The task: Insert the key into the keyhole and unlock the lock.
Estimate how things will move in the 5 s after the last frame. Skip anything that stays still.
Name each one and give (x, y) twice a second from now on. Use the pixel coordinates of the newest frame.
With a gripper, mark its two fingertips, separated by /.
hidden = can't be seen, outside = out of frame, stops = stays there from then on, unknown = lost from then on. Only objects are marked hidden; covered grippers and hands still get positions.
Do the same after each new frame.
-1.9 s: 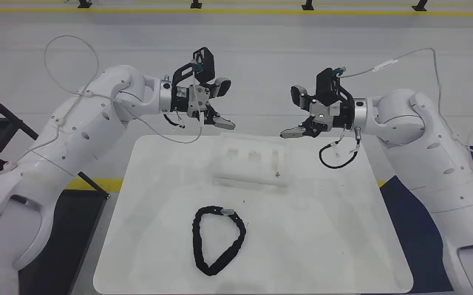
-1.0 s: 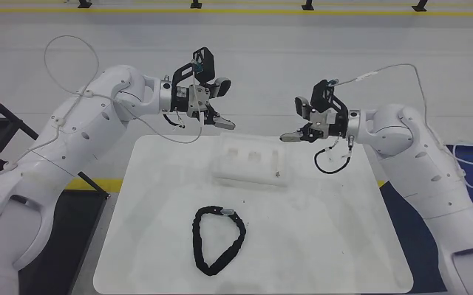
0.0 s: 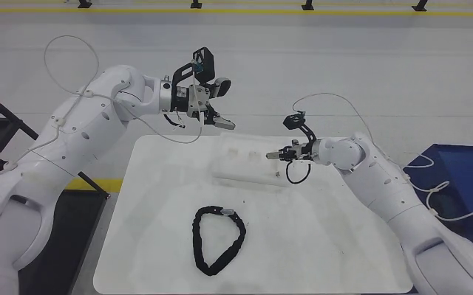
small silver key: (278, 174) (278, 174) (278, 174) (278, 174) (278, 174) (278, 174) hidden hidden (274, 160) (277, 155) (283, 147)
robot's right gripper: (266, 157)/(290, 147) (264, 158)/(289, 152) (266, 158)/(294, 156) (262, 170)/(295, 166) (260, 175)/(289, 171) (269, 174)/(283, 173) (271, 175)/(279, 174) (275, 173)/(276, 173) (276, 166)/(277, 166) (274, 157)/(275, 157) (285, 136)/(286, 136)

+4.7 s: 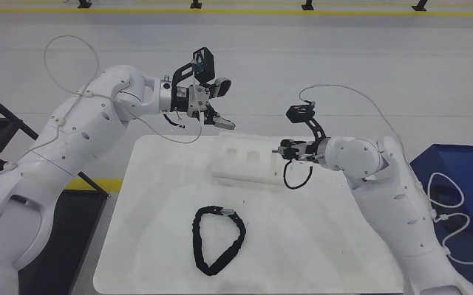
small silver key: (279, 151) (286, 145) (293, 138) (300, 132) stops
robot's left gripper: (229, 85)/(234, 129) (229, 85)/(234, 129) (229, 85)/(234, 129) (230, 93)/(236, 136) (229, 131)/(232, 172) (227, 158)/(229, 196) (225, 182)/(223, 220) (224, 172)/(221, 210) (225, 175)/(223, 213) (226, 190)/(219, 230) (227, 197)/(216, 236)
robot's right gripper: (277, 150)/(278, 149) (290, 133)/(291, 133) (300, 130)/(300, 130) stops

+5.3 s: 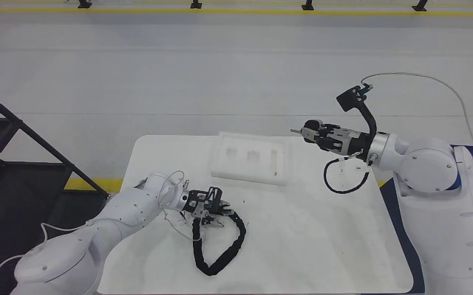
small silver key: (300, 132) (300, 132) (300, 132) (294, 142) (288, 146) (285, 149) (282, 155) (275, 169) (270, 177) stops
black chain lock: (218, 238) (218, 238) (220, 235) (225, 210) (232, 194) (235, 186) (236, 187) (242, 187) (247, 187) (248, 191) (249, 193)
robot's left gripper: (229, 203)/(223, 229) (229, 209)/(227, 217) (232, 203)/(232, 204) (236, 182)/(236, 183) (241, 175)/(241, 177) (244, 174)/(244, 176) (245, 175)/(245, 177) (250, 175)/(250, 176) (253, 174)/(254, 175) (256, 174)/(256, 176) (258, 176)/(258, 178)
robot's right gripper: (300, 130)/(300, 130) (300, 130)/(300, 130) (300, 130)/(300, 130) (294, 140)/(295, 139) (284, 148)/(284, 148) (284, 146)/(284, 146) (282, 153)/(282, 153) (272, 173)/(273, 173) (267, 177)/(268, 176) stops

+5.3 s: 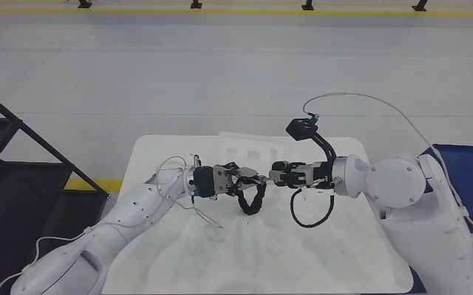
small silver key: (270, 178) (268, 178) (267, 178) (268, 177) (265, 174) (264, 168) (266, 162) (269, 165) (269, 166) (268, 168) (268, 174)
robot's left gripper: (259, 177)/(259, 179) (258, 176)/(258, 178) (260, 177)/(260, 179) (263, 178)/(263, 180) (261, 176)/(261, 177) (253, 164)/(253, 166) (252, 164)/(252, 166) (258, 167)/(258, 168) (260, 169)/(260, 170) (256, 171)/(257, 172) (256, 176)/(256, 178)
robot's right gripper: (268, 174)/(269, 174) (266, 175)/(267, 174) (265, 172)/(266, 172) (263, 173)/(263, 172) (254, 167)/(278, 159) (265, 191)/(288, 154) (266, 197)/(286, 157) (262, 206)/(277, 157) (258, 207)/(272, 159) (268, 204)/(277, 152) (264, 194)/(271, 161)

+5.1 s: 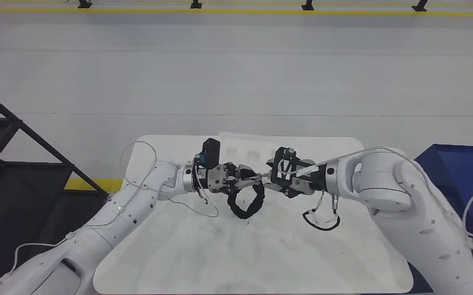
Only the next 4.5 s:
small silver key: (268, 175) (266, 176) (265, 178) (265, 178) (266, 177) (268, 176) (266, 182) (270, 197) (270, 204) (268, 205)
black chain lock: (245, 195) (244, 198) (246, 200) (248, 201) (254, 204) (259, 206) (255, 208) stops
robot's left gripper: (256, 176)/(256, 178) (256, 178)/(256, 180) (258, 181)/(258, 183) (259, 182)/(259, 184) (259, 182)/(259, 183) (256, 179)/(256, 181) (254, 185)/(254, 187) (260, 202)/(260, 205) (258, 171)/(259, 209) (243, 137)/(242, 182)
robot's right gripper: (264, 188)/(268, 166) (265, 180)/(267, 171) (263, 178)/(267, 171) (261, 178)/(265, 173) (258, 176)/(264, 171) (265, 190)/(287, 160) (274, 207)/(289, 165) (278, 208)/(291, 164) (278, 206)/(290, 163) (279, 193)/(289, 149)

